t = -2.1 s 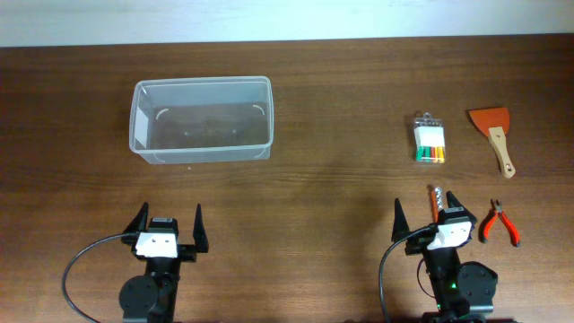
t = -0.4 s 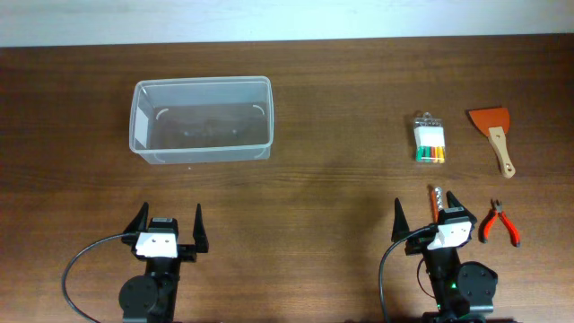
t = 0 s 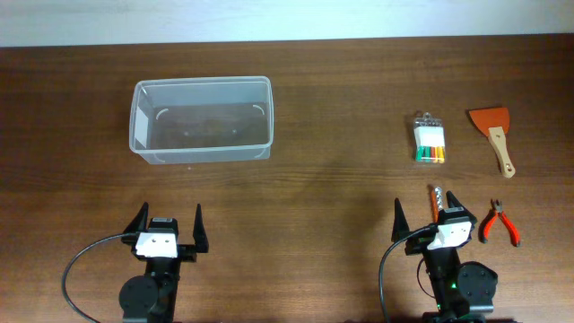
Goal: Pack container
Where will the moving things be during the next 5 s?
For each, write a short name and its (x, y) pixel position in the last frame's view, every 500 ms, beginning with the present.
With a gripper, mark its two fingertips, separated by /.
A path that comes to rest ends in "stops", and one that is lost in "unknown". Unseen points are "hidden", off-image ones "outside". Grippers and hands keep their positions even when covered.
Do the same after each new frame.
robot's left gripper: (148, 205)/(197, 206) (148, 205)/(197, 206) (148, 205)/(197, 206) (143, 203)/(193, 203) (134, 195)/(187, 194) (132, 162)/(191, 173) (211, 48)/(248, 81) (238, 51)/(280, 71) (236, 41)/(287, 54) (234, 80)/(278, 82) (239, 84)/(283, 83)
robot's right gripper: (398, 200)/(445, 194) (398, 200)/(445, 194) (398, 200)/(445, 194) (386, 204)/(432, 190) (381, 207)/(425, 190) (381, 207)/(425, 190) (379, 209)/(422, 193) (379, 209)/(423, 193) (378, 210)/(421, 193) (378, 210)/(421, 193) (374, 213)/(416, 194)

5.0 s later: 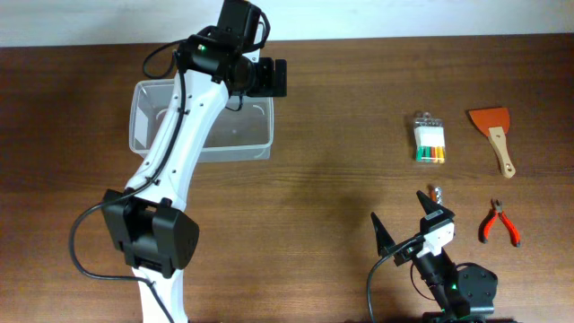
clear plastic container: (202, 119) (202, 119) (202, 119) (202, 119) (202, 119) (202, 119) (202, 119) (200, 119) (210, 107) (233, 124) (257, 147)
robot's left gripper: (239, 84)/(282, 83) (254, 105)/(296, 109) (238, 107)/(278, 102) (246, 109)/(286, 106) (252, 111)/(292, 110) (252, 111)/(291, 110) (255, 115)/(284, 114) (267, 114)/(274, 114) (277, 100)/(278, 100) (314, 116)/(315, 116) (330, 135)/(331, 135)

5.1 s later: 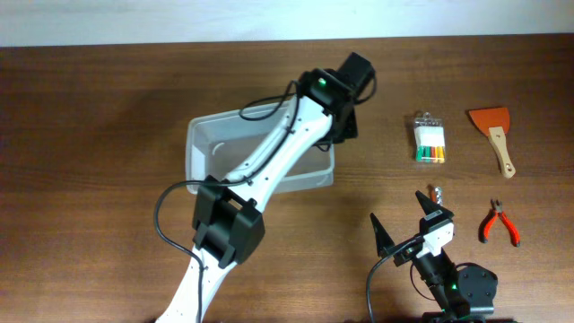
clear plastic container: (260, 150) (269, 151) (275, 153) (285, 155) (288, 157) (288, 158) (292, 160) (297, 163) stops
robot's left gripper: (334, 137)/(336, 137) (344, 140)/(345, 140) (347, 147)/(348, 147) (360, 150)/(361, 150) (361, 153)/(362, 153) (361, 153)/(362, 153) (365, 156)/(367, 156) (357, 160)/(384, 157) (357, 147)/(384, 144) (346, 124)/(373, 121) (333, 75)/(365, 73)

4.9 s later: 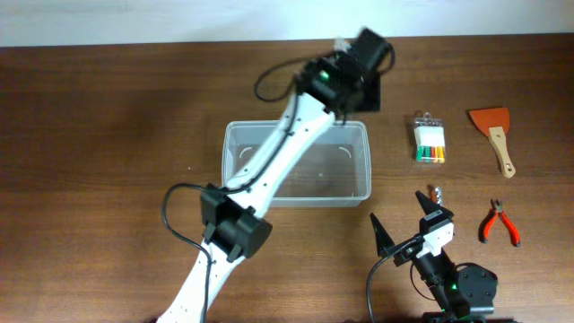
robot's left gripper: (342, 91)/(372, 90) (229, 50)/(269, 40) (130, 66)/(175, 44) stops
robot's right gripper: (373, 214)/(415, 194) (373, 214)/(415, 194) (395, 203)/(442, 191) (408, 221)/(457, 217) (426, 188)/(480, 190) (423, 164)/(471, 170) (459, 153)/(507, 163) (458, 132)/(505, 133) (426, 159)/(465, 156) (414, 145)/(452, 140) (410, 130)/(446, 125)

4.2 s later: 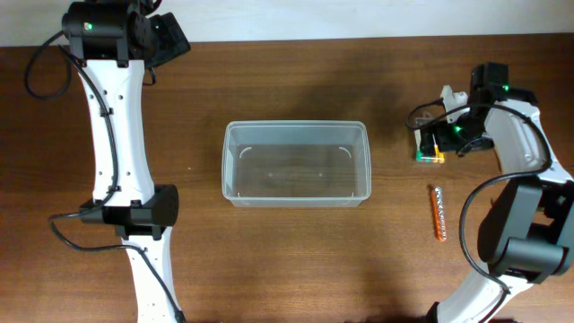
robot's right gripper: (422, 149)/(460, 144) (409, 142)/(445, 137) (409, 137)/(445, 133) (410, 145)/(445, 140) (409, 143)/(444, 139) (409, 141)/(445, 136) (409, 143)/(444, 138) (411, 144)/(447, 139) (413, 145)/(449, 140) (411, 140)/(447, 136) (414, 139)/(443, 135)

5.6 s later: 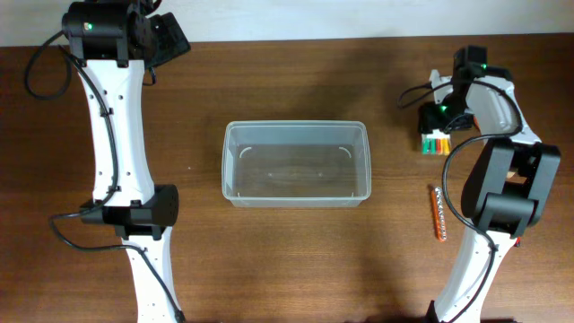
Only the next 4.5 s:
pack of colorful mini screwdrivers: (435, 131) (437, 113) (393, 116) (328, 142) (306, 160) (299, 170) (318, 163) stops
robot's right gripper: (421, 129)/(443, 127) (427, 117)/(451, 114) (374, 119)/(394, 109) (308, 145)/(322, 125) (293, 172)/(300, 148) (292, 180)/(297, 155) (308, 174)/(316, 151) (312, 171)/(321, 146) (310, 182)/(321, 150) (322, 135)/(356, 104)

